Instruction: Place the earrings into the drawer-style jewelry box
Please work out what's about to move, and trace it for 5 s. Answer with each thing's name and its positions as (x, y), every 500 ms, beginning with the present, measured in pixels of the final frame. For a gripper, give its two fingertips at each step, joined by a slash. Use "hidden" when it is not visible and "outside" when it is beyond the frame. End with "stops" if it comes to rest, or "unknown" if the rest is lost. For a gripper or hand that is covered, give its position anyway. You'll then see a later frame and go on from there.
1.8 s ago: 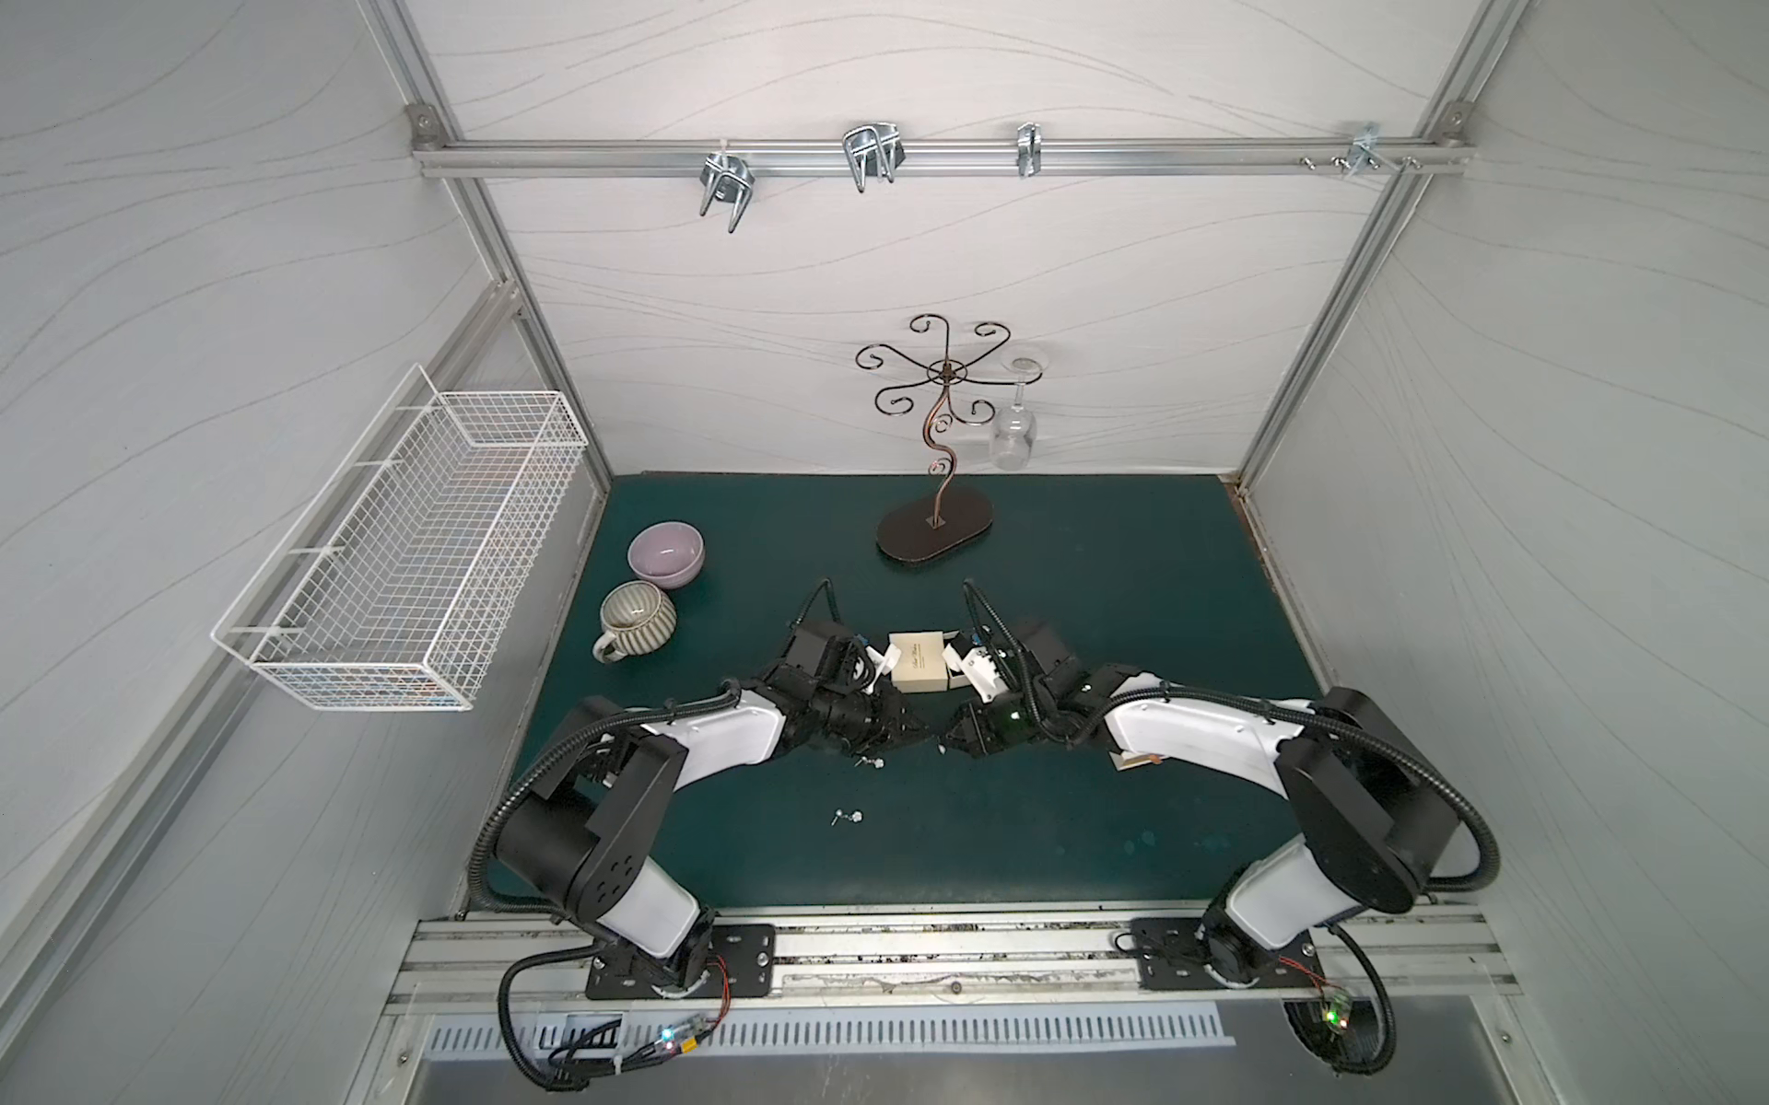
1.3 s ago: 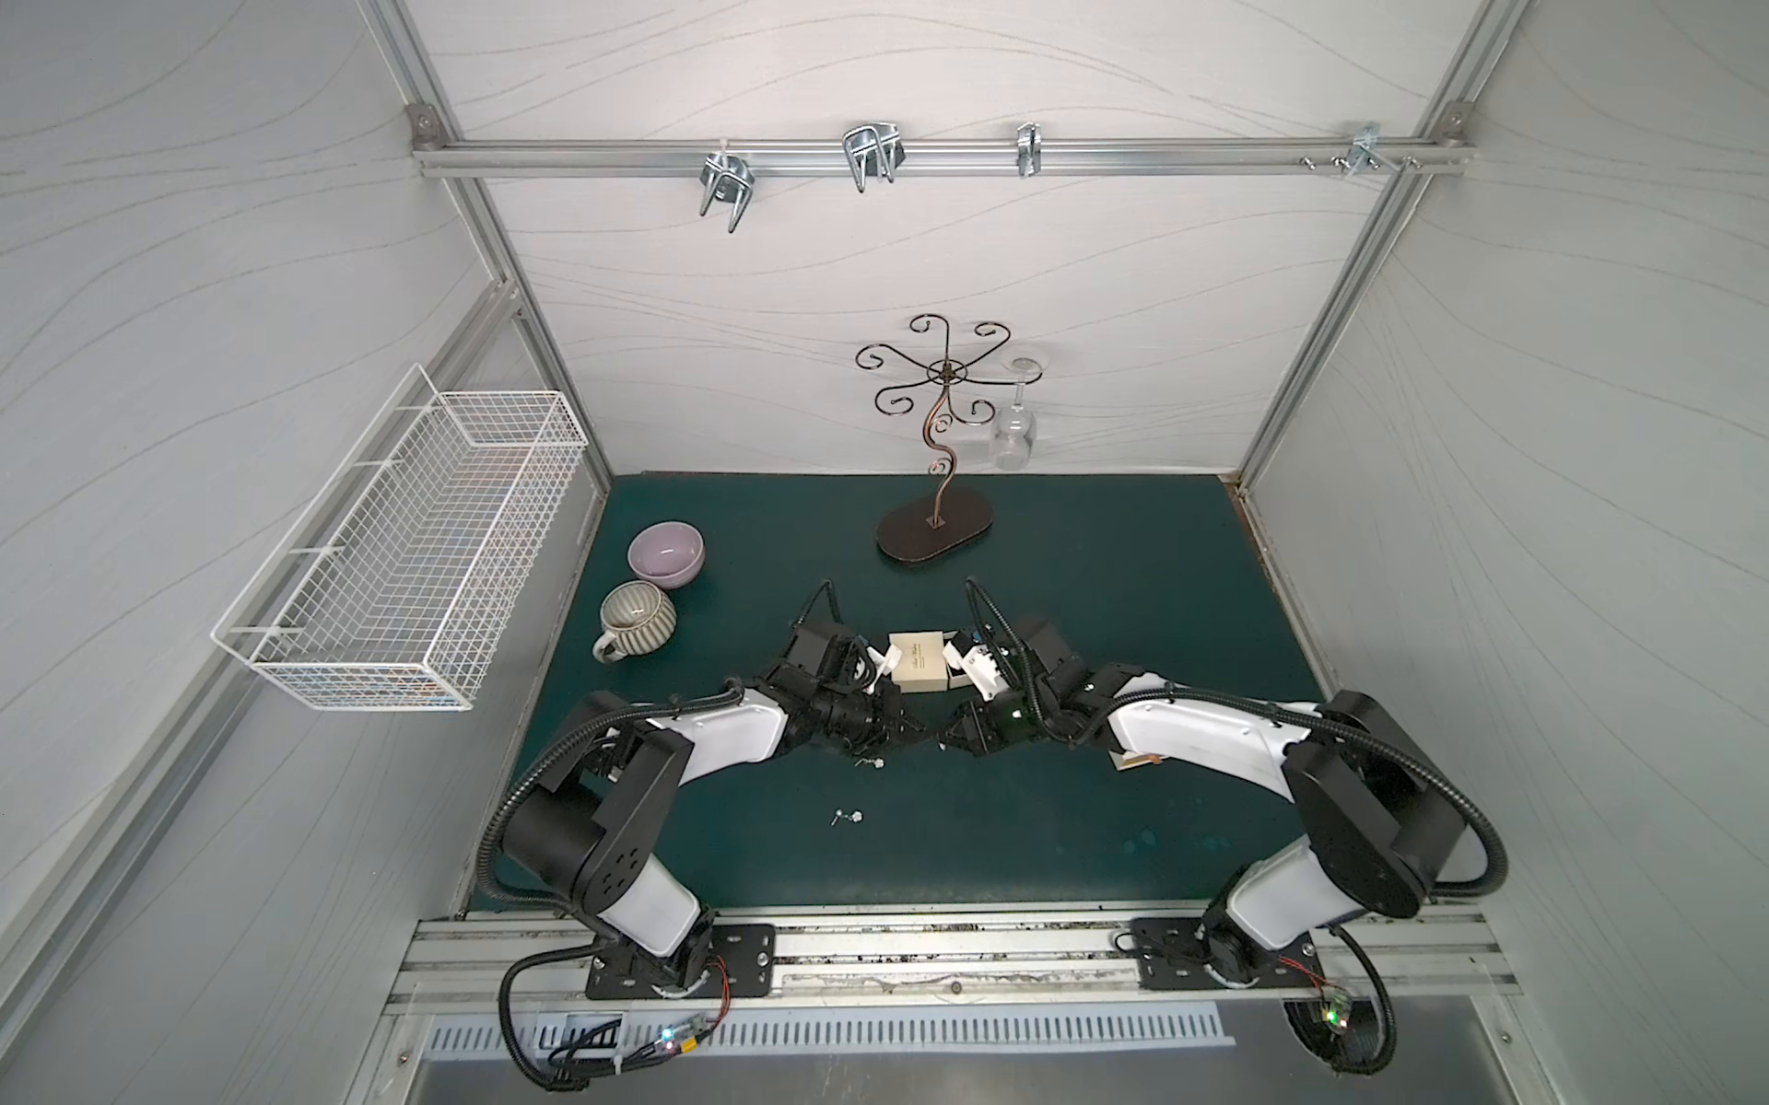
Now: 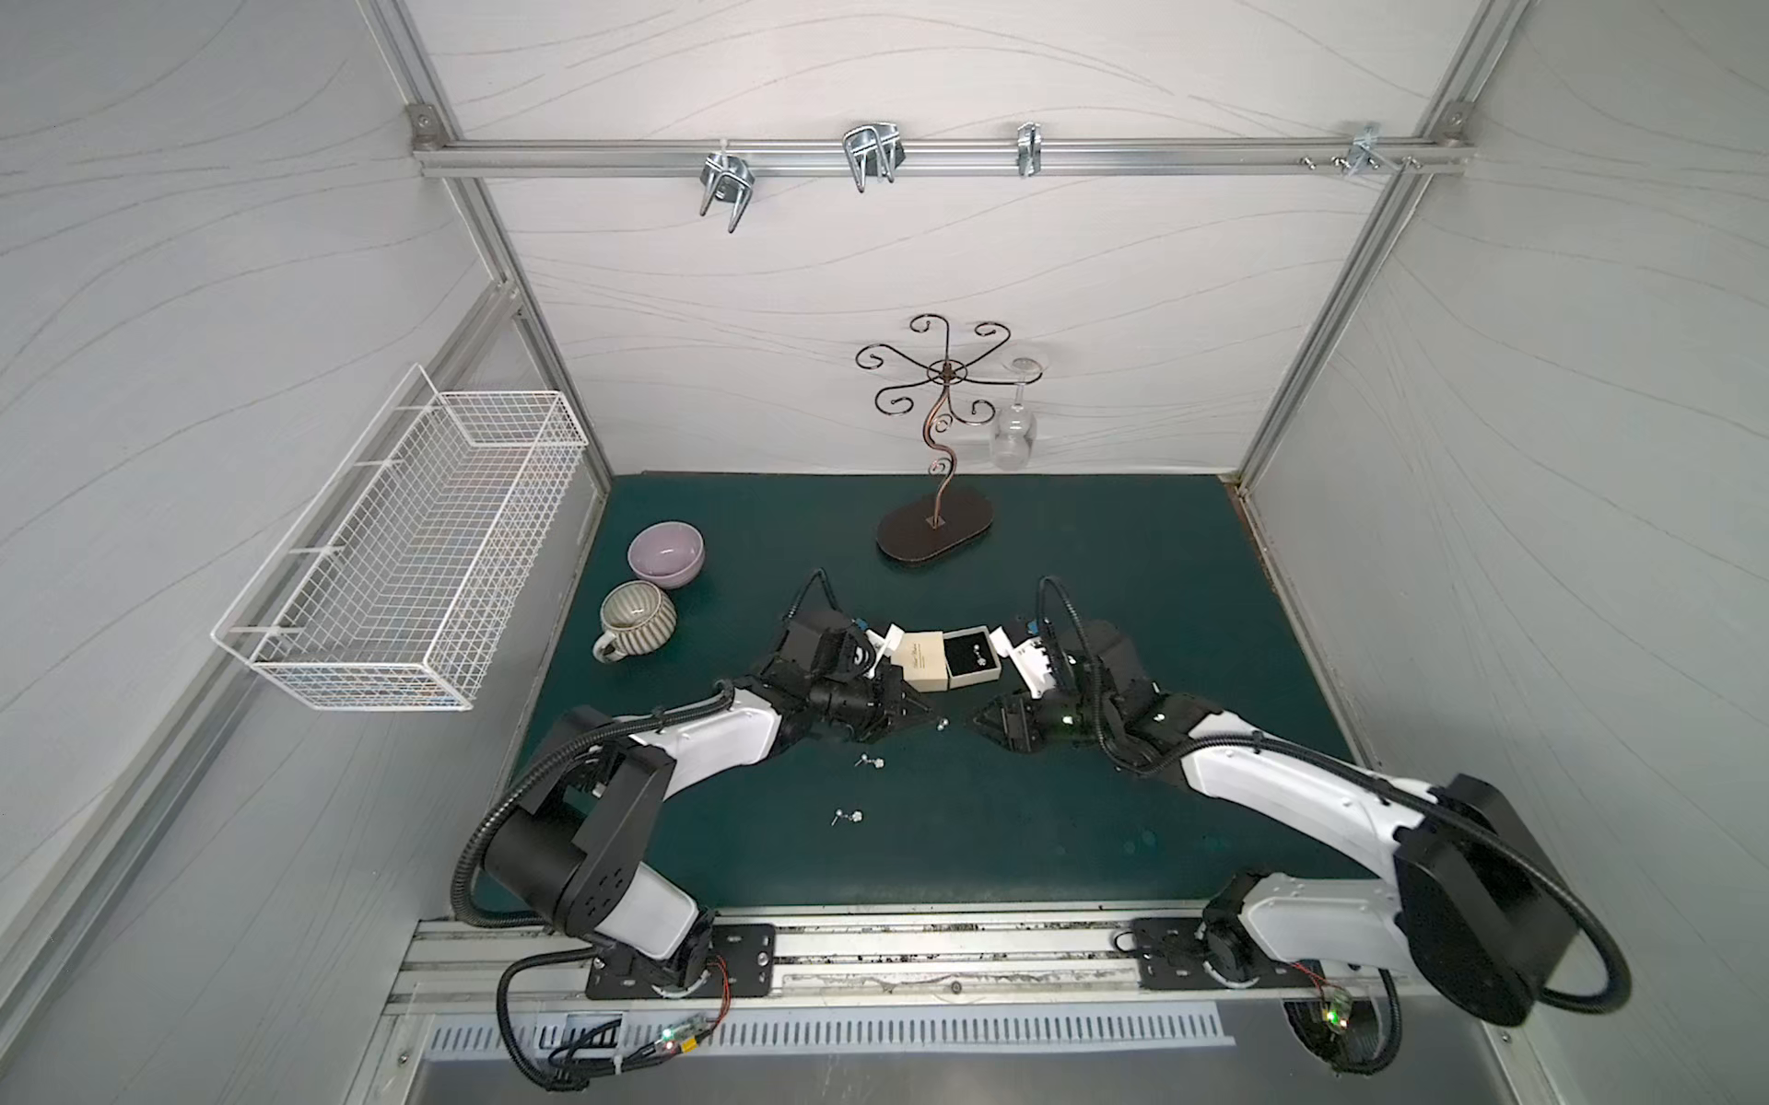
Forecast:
small silver earring: (940, 724) (943, 666) (937, 666) stops
left gripper: (940, 713)/(937, 721) (943, 660)/(940, 669) (934, 663)/(934, 669) stops
right gripper: (970, 718)/(976, 729) (976, 677)/(976, 693) (943, 666)/(940, 685) (941, 665)/(938, 683) (939, 664)/(936, 681) (938, 664)/(935, 680) (941, 660)/(937, 678) (943, 655)/(936, 674) stops

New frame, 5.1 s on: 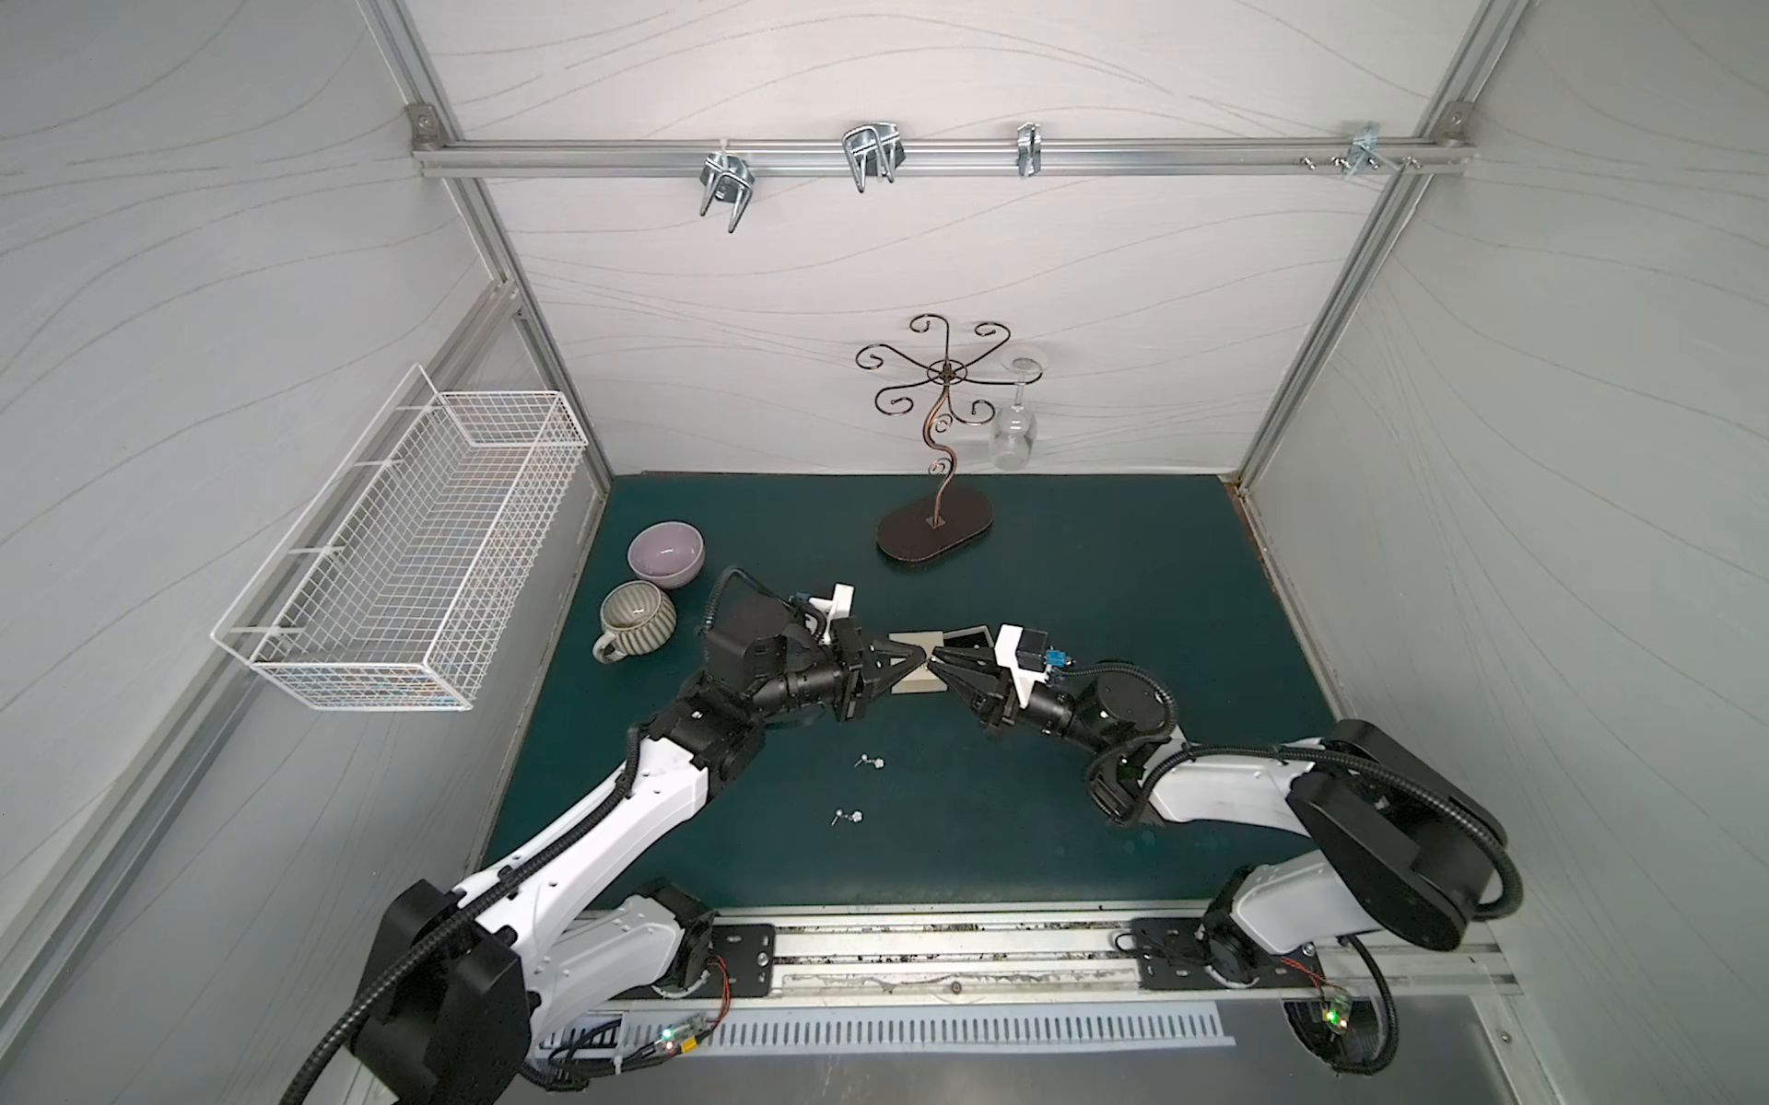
small silver earring: (929, 655) (929, 655) (944, 655) (968, 668) (968, 666) (962, 660) stops
left gripper: (926, 652)/(926, 657) (926, 651)/(926, 659) (884, 647)/(882, 660) (858, 653)/(855, 665) (849, 660)/(846, 671) (843, 666)/(840, 677) stops
right gripper: (932, 649)/(926, 666) (929, 655)/(926, 663) (944, 653)/(944, 661) (968, 665)/(968, 673) (968, 664)/(969, 672) (962, 657)/(965, 666) stops

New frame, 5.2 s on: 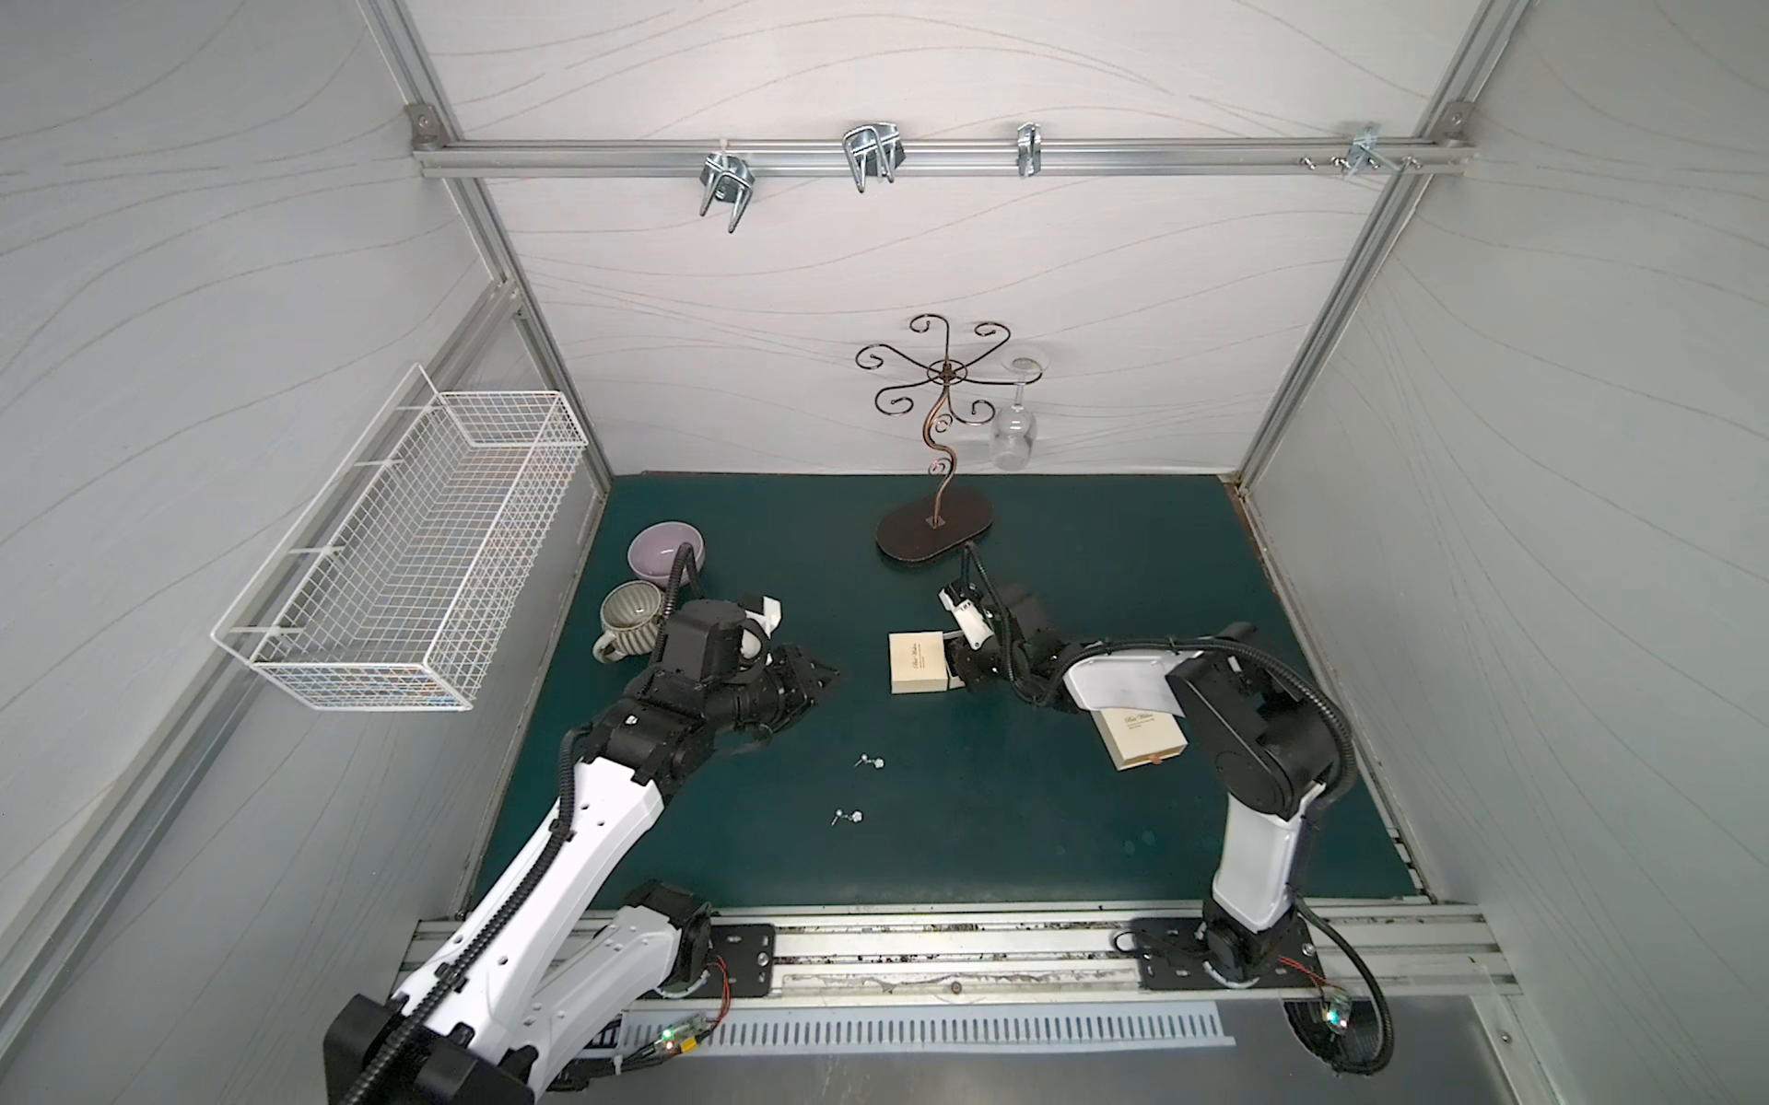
left gripper: (837, 666)/(835, 677) (837, 668)/(835, 679) (837, 669)/(835, 680) (837, 669)/(835, 680) (837, 669)/(835, 680) (840, 671)/(837, 682) (840, 671)/(837, 682) (838, 671)/(835, 682) (851, 671)/(846, 685) (898, 643)/(893, 656) (914, 637)/(908, 651)
right gripper: (951, 655)/(954, 663) (948, 652)/(954, 663) (948, 650)/(954, 663) (948, 651)/(954, 663) (948, 652)/(954, 663) (948, 649)/(954, 663) (948, 649)/(954, 666) (948, 649)/(956, 666) (970, 623)/(979, 641) (1000, 625)/(1006, 640) (1001, 632)/(1006, 645)

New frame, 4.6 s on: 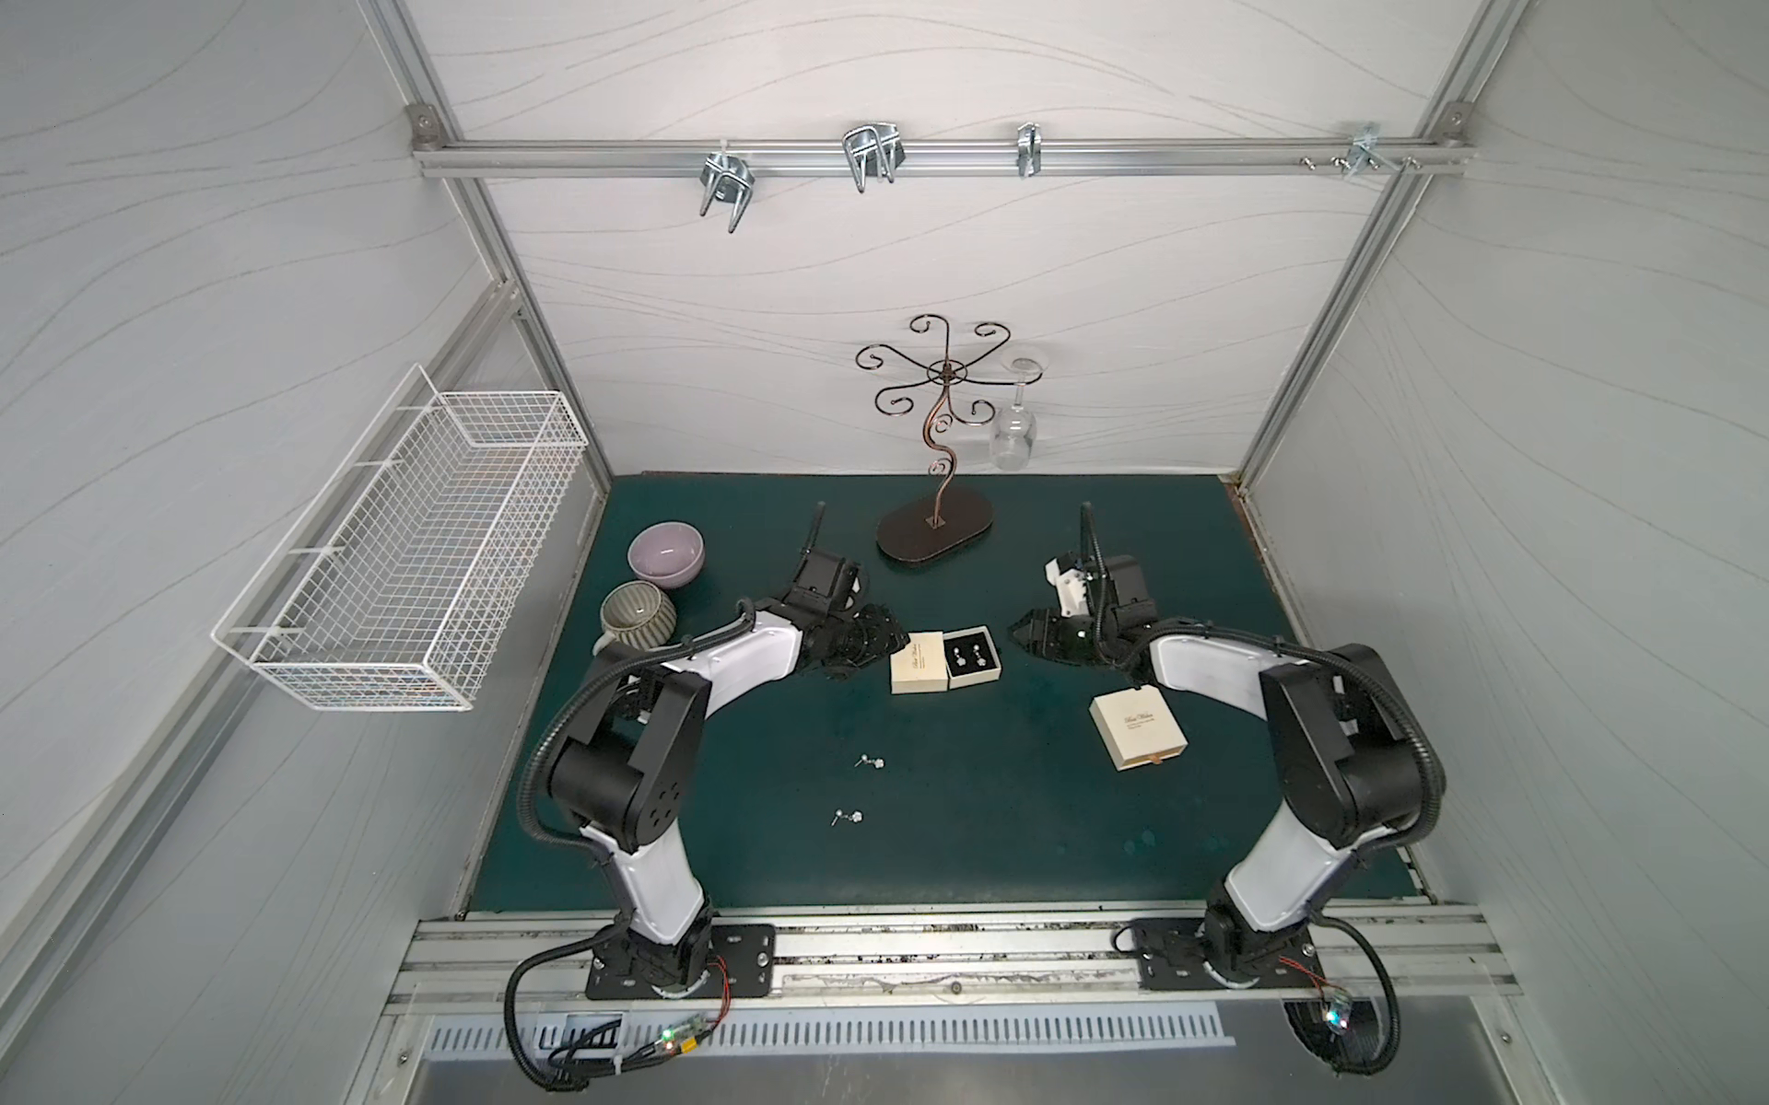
left gripper: (909, 635)/(904, 649) (915, 637)/(909, 651) (920, 639)/(915, 653) (926, 641)/(920, 655) (934, 633)/(928, 647) (940, 627)/(935, 640) (942, 622)/(936, 636) (938, 609)/(932, 623) (1024, 612)/(1017, 627) (1098, 657)/(1090, 671) (1123, 683)/(1116, 696)
right gripper: (1006, 627)/(1012, 641) (1000, 633)/(1004, 646) (993, 638)/(997, 652) (987, 644)/(990, 657) (970, 639)/(973, 651) (954, 634)/(957, 645) (957, 624)/(963, 636) (1017, 610)/(1023, 623) (1132, 655)/(1135, 672) (1176, 733)/(1178, 748) (1161, 743)/(1167, 757)

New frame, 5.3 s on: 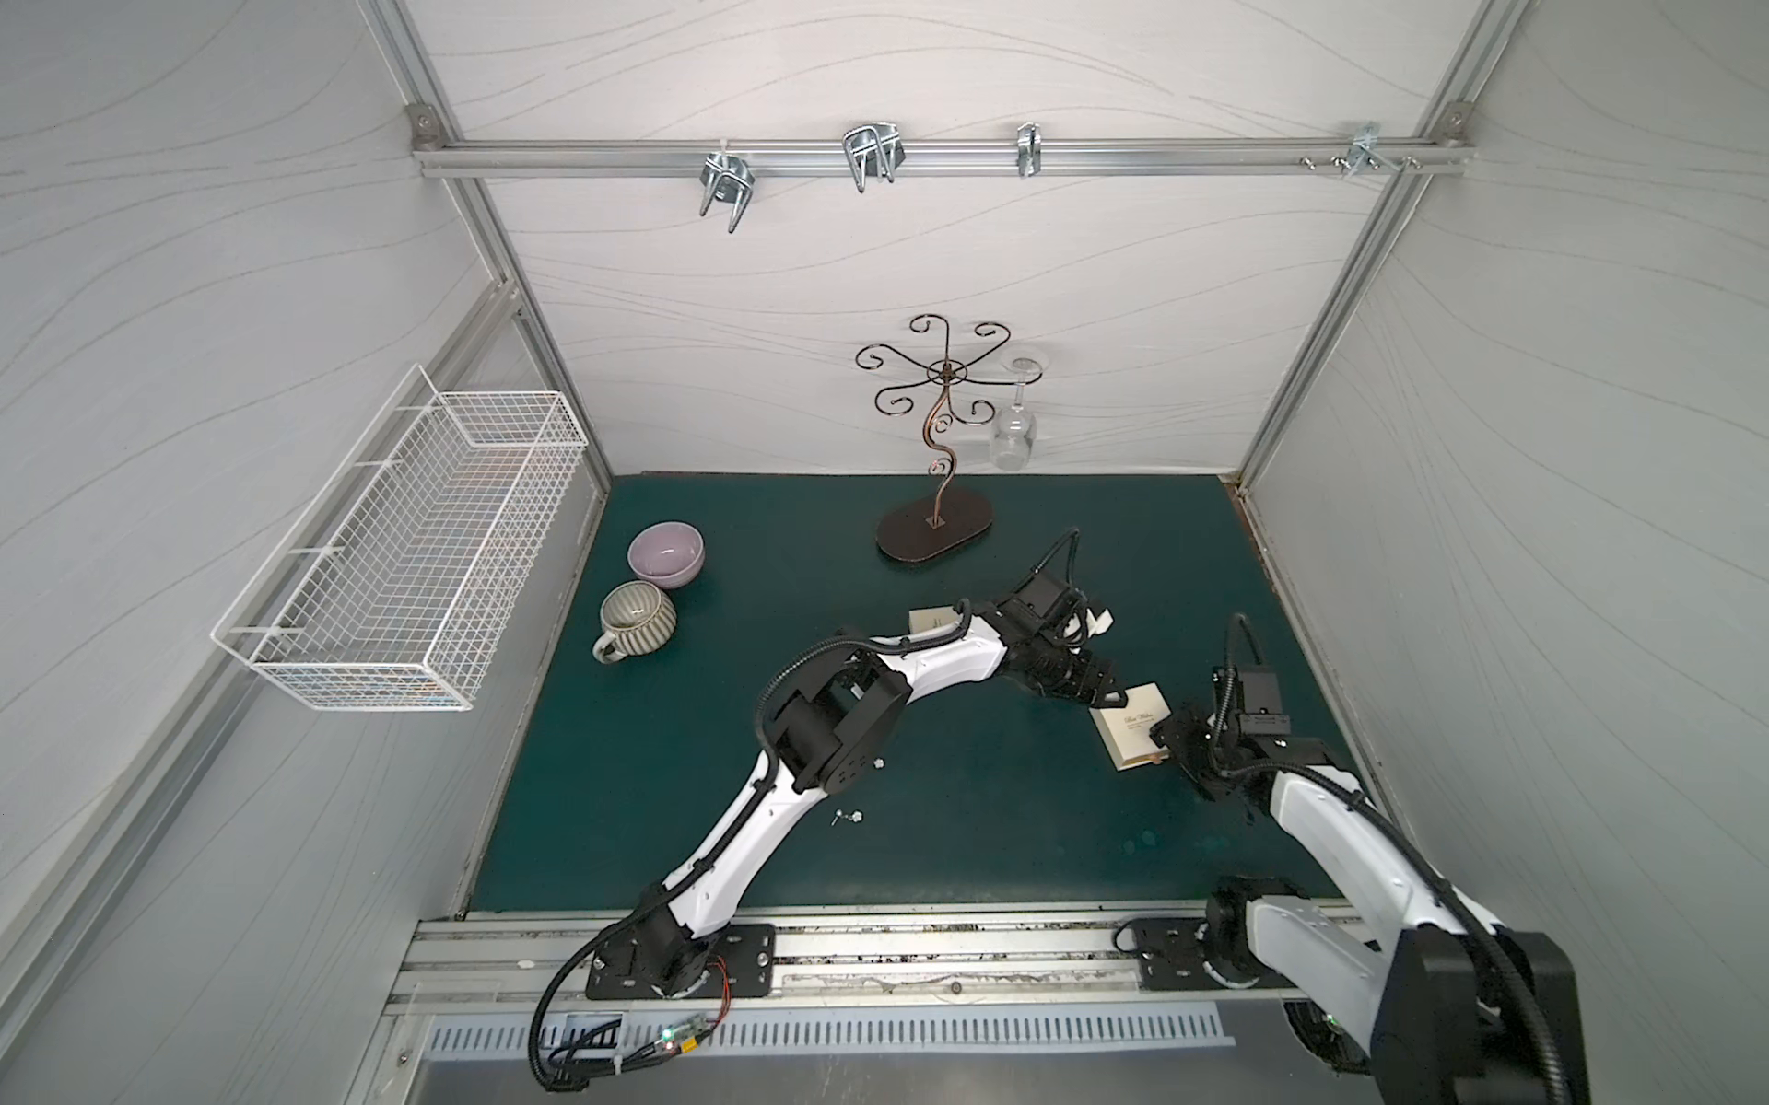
cream drawer-style jewelry box: (1133, 727) (1100, 696) (1091, 692) (1089, 691) (1057, 711) (1024, 715) stops
left gripper: (1128, 696)/(1122, 707) (1081, 707)/(1075, 718) (1074, 631)/(1066, 645) (1097, 649)/(1089, 660) (1065, 688)/(1057, 702) (1010, 696)/(1004, 710) stops
right gripper: (1150, 727)/(1155, 740) (1092, 696)/(1097, 710) (1129, 689)/(1132, 703) (1119, 688)/(1125, 702) (1073, 683)/(1079, 697) (1042, 682)/(1048, 696) (1070, 700)/(1073, 716) (1073, 705)/(1076, 721) (1067, 707)/(1069, 721) (1061, 709)/(1064, 721) (1054, 710)/(1055, 719)

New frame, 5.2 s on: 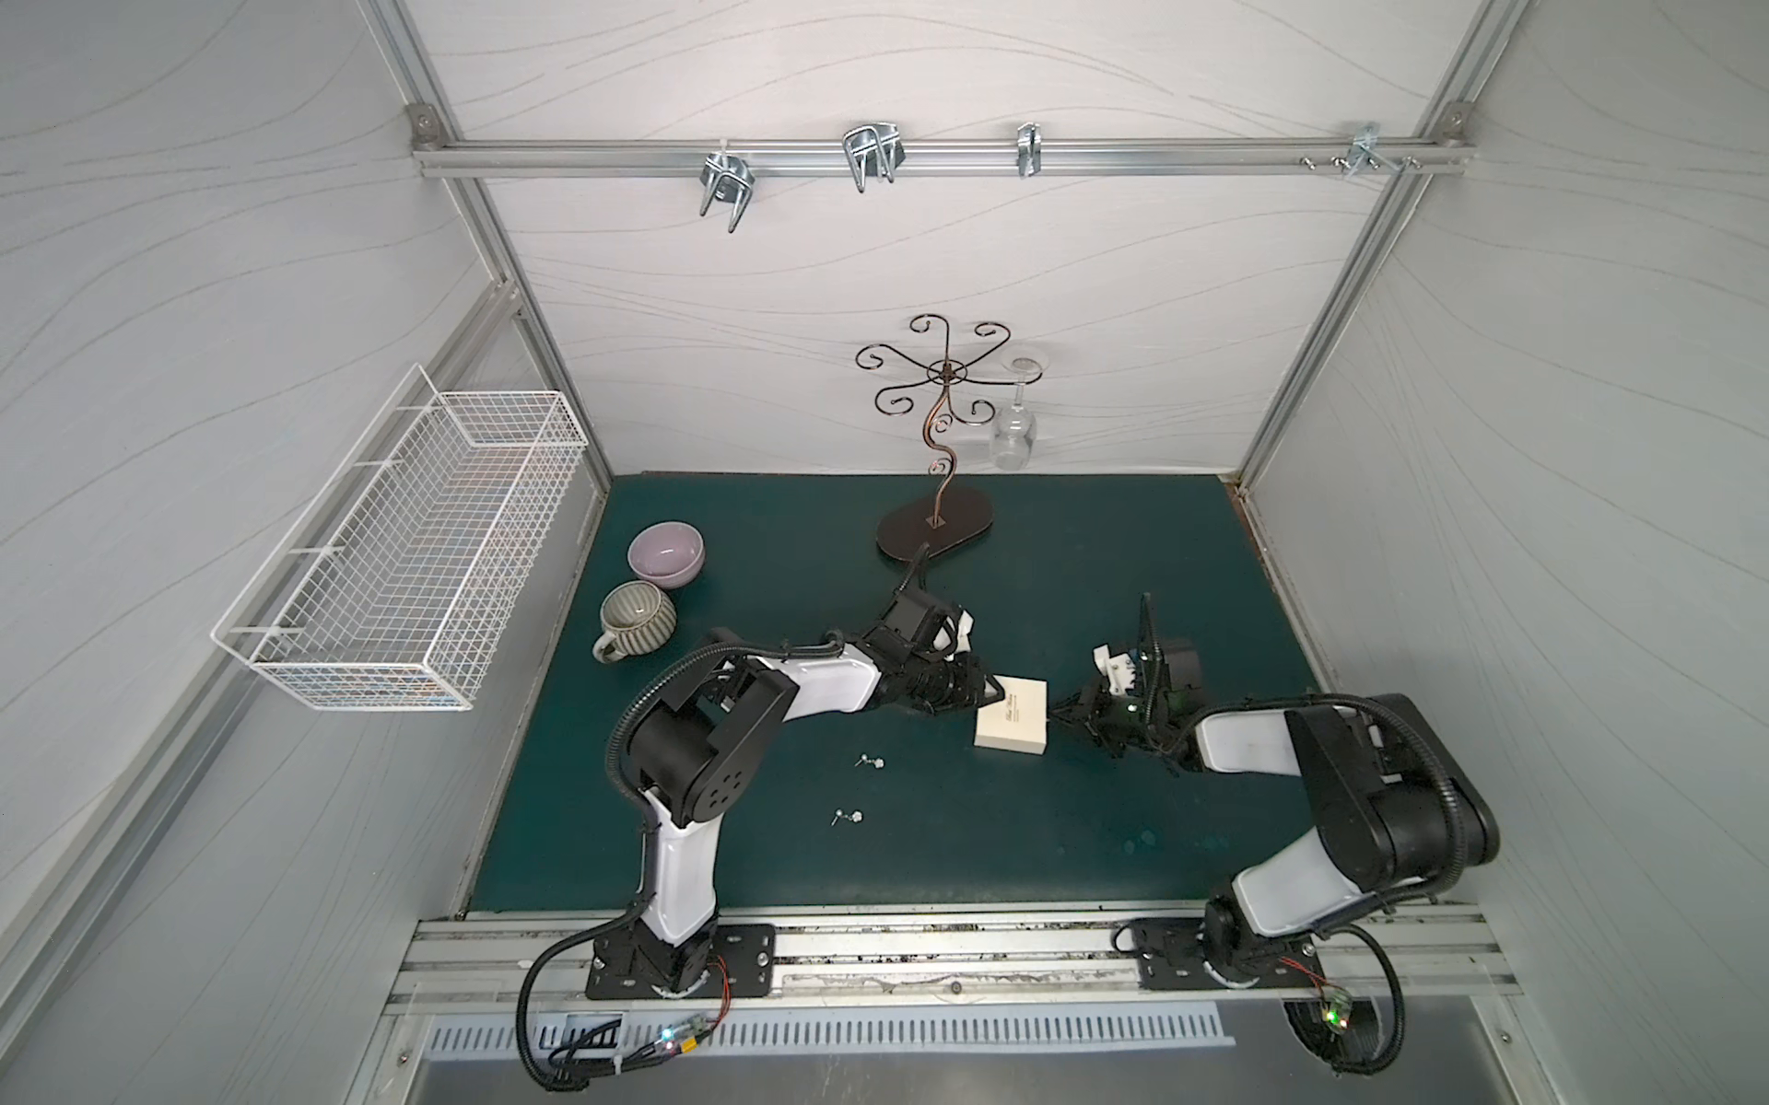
left gripper: (1006, 691)/(1001, 702) (984, 702)/(978, 713) (984, 699)/(978, 713) (984, 699)/(978, 713) (984, 699)/(978, 713) (984, 699)/(978, 713) (984, 699)/(978, 713) (982, 697)/(976, 711) (948, 691)/(942, 706) (819, 709)/(811, 728) (782, 730)/(774, 750)
right gripper: (1050, 710)/(1050, 718) (1036, 702)/(1036, 710) (1059, 702)/(1059, 710) (1075, 704)/(1075, 713) (1084, 704)/(1084, 713) (1095, 702)/(1095, 711) (1101, 702)/(1101, 711) (1103, 695)/(1104, 707) (1074, 674)/(1081, 691) (916, 718)/(927, 734) (858, 738)/(871, 754)

